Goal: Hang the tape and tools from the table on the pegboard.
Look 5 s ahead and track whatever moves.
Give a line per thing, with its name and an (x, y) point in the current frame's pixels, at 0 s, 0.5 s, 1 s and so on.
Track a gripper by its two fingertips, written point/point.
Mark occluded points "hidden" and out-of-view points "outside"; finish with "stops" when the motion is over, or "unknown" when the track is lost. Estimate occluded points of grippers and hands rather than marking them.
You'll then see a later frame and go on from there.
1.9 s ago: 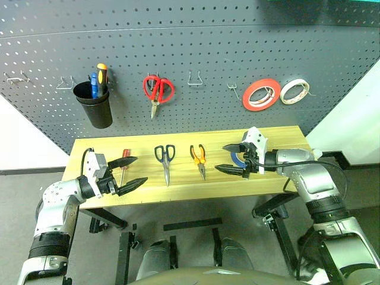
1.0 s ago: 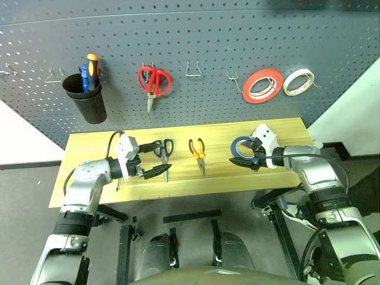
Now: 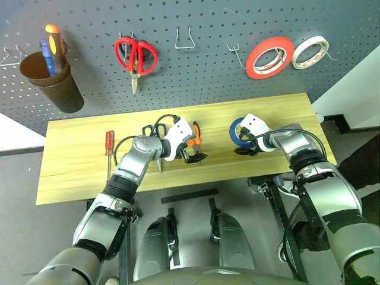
blue tape roll: (244, 132) (245, 135) (252, 119) (262, 72) (245, 83) (230, 86) (222, 93) (226, 88) (233, 76) (239, 64) (238, 62)
orange-handled pliers: (195, 141) (198, 141) (198, 140) (197, 148) (196, 153) (194, 156) (192, 159) (193, 155) (195, 149) (197, 142) (196, 142)
blue-handled scissors: (156, 142) (159, 141) (160, 141) (161, 150) (160, 154) (158, 158) (157, 161) (158, 157) (159, 150) (159, 142) (158, 141)
red-handled screwdriver: (109, 151) (112, 150) (113, 149) (117, 157) (118, 162) (115, 166) (115, 170) (115, 166) (114, 158) (112, 151) (111, 150)
left gripper: (195, 136)/(208, 155) (195, 134)/(208, 153) (188, 117)/(201, 138) (176, 94)/(191, 118) (173, 87)/(188, 111) (168, 89)/(183, 113) (164, 99)/(179, 122) (156, 117)/(170, 138) (153, 128)/(166, 148) (150, 138)/(163, 157) (150, 143)/(162, 162)
right gripper: (242, 134)/(234, 151) (242, 141)/(240, 148) (249, 128)/(245, 136) (255, 88)/(248, 97) (239, 96)/(235, 104) (226, 96)/(220, 103) (223, 113)/(210, 129) (208, 123)/(196, 138) (201, 125)/(190, 137) (194, 126)/(185, 135) (193, 131)/(184, 140)

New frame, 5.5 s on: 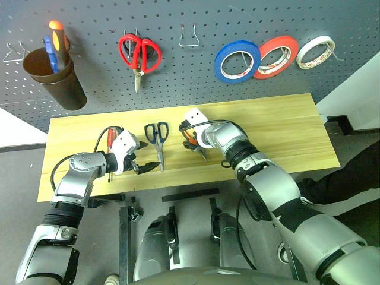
blue tape roll: (237, 62) (244, 63) (241, 74) (235, 88) (224, 93) (221, 95) (216, 95) hidden (223, 95) (225, 94) (228, 92)
orange-handled pliers: (195, 142) (206, 140) (208, 120) (199, 59) (189, 18) (186, 29) (184, 38) (175, 42) (174, 40) (181, 40) (190, 41)
blue-handled scissors: (158, 141) (161, 141) (163, 147) (163, 155) (158, 160) (156, 161) (153, 162) (154, 162) (157, 162) (159, 160) (160, 159)
red-handled screwdriver: (111, 150) (114, 149) (118, 154) (120, 161) (115, 168) (114, 170) (111, 172) (112, 172) (115, 170) (117, 169) (118, 167)
left gripper: (148, 144)/(160, 163) (148, 137)/(161, 156) (145, 118)/(159, 143) (131, 92)/(148, 118) (122, 77)/(144, 99) (128, 78)/(148, 97) (133, 89)/(151, 108) (131, 98)/(150, 114) (131, 104)/(150, 117) (137, 108)/(155, 121) (144, 111)/(162, 125)
right gripper: (191, 137)/(183, 144) (205, 138)/(201, 143) (207, 119)/(202, 124) (198, 58)/(191, 63) (185, 13)/(178, 17) (182, 29)/(175, 28) (181, 39)/(174, 38) (172, 44)/(165, 43) (171, 41)/(164, 40) (178, 42)/(171, 41) (187, 43)/(179, 43)

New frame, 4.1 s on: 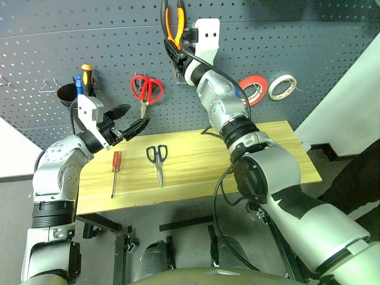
blue tape roll: (223, 95) (226, 94) (229, 92) (229, 91) (229, 91) (231, 88) (240, 80) (246, 65) stops
orange-handled pliers: (175, 39) (183, 40) (191, 42) (190, 67) (191, 67) (193, 62) (200, 51) (202, 34) stops
blue-handled scissors: (158, 162) (159, 160) (160, 159) (161, 159) (161, 159) (162, 156) (164, 150) (163, 142) (163, 141) (164, 139) (166, 137)
red-handled screwdriver: (116, 170) (117, 168) (119, 167) (119, 167) (119, 167) (119, 164) (121, 157) (117, 148) stops
left gripper: (131, 105)/(150, 118) (138, 108)/(157, 122) (145, 112)/(163, 125) (145, 115)/(163, 128) (147, 123)/(164, 136) (149, 138)/(167, 148) (146, 150)/(169, 154) (146, 148)/(173, 151) (147, 150)/(176, 151) (154, 148)/(172, 149) (162, 147)/(167, 148)
right gripper: (172, 40)/(164, 40) (180, 42)/(172, 42) (188, 43)/(180, 43) (208, 26)/(182, 30) (222, 46)/(198, 57) (210, 119)/(202, 142) (214, 131)/(211, 153) (215, 126)/(212, 148) (217, 125)/(214, 147) (222, 122)/(217, 143) (227, 117)/(221, 139)

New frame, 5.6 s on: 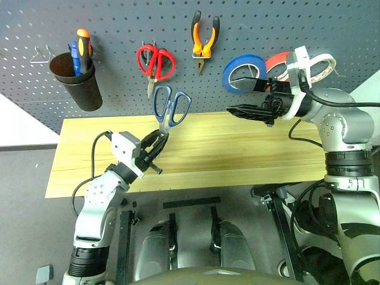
blue tape roll: (244, 74) (239, 84) (237, 86) (237, 88) (234, 89) (231, 89) (230, 89) (230, 90) (234, 90) (240, 87) (245, 78)
orange-handled pliers: (204, 43) (200, 55) (199, 59) (199, 62) (197, 63) (194, 63) (192, 64) (192, 65) (197, 64) (204, 60) (206, 48)
blue-handled scissors: (169, 116) (167, 87) (160, 86) (155, 87) (155, 88) (153, 91) (152, 85) (153, 91) (159, 90) (162, 86) (161, 76)
red-handled screwdriver: (119, 153) hidden (122, 161) (122, 162) (121, 162) hidden (118, 164) (119, 164) (121, 163) (123, 159) (123, 153)
left gripper: (161, 130)/(168, 134) (159, 107)/(166, 111) (155, 104)/(162, 108) (152, 104)/(158, 107) (152, 103)/(158, 107) (150, 106)/(155, 109) (146, 95)/(157, 99) (124, 112)/(147, 118) (110, 133)/(135, 137) (105, 145)/(130, 147) (110, 147)/(133, 149)
right gripper: (229, 83)/(226, 109) (236, 65)/(232, 90) (238, 65)/(234, 90) (239, 66)/(235, 91) (240, 66)/(235, 92) (240, 69)/(235, 96) (240, 70)/(234, 97) (228, 89)/(223, 114) (213, 108)/(208, 131) (201, 119)/(197, 140) (193, 126)/(188, 146)

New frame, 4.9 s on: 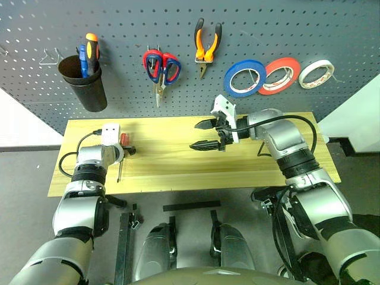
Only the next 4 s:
blue tape roll: (245, 78) (244, 76) (244, 75) (246, 78) (244, 85) (240, 91) (238, 91) stops
orange-handled pliers: (206, 49) (205, 46) (204, 45) (207, 48) (207, 57) (206, 63) (203, 64) stops
blue-handled scissors: (161, 76) (159, 74) (156, 74) (161, 76) (162, 81) (163, 87) (161, 88) (159, 89) (159, 90)
red-handled screwdriver: (123, 153) (122, 152) (123, 152) (119, 127) (103, 83) (76, 28) (74, 36) (87, 65) (99, 81)
left gripper: (108, 147)/(134, 149) (118, 146)/(129, 147) (121, 145)/(128, 145) (118, 123)/(125, 124) (100, 77)/(110, 80) (66, 11)/(80, 13) (61, 18)/(76, 21) (71, 43)/(92, 52) (84, 56)/(109, 74)
right gripper: (194, 126)/(189, 146) (189, 125)/(184, 146) (187, 119)/(183, 141) (199, 94)/(196, 119) (213, 72)/(211, 99) (220, 41)/(217, 72) (225, 37)/(221, 66) (230, 46)/(225, 73) (237, 55)/(232, 80)

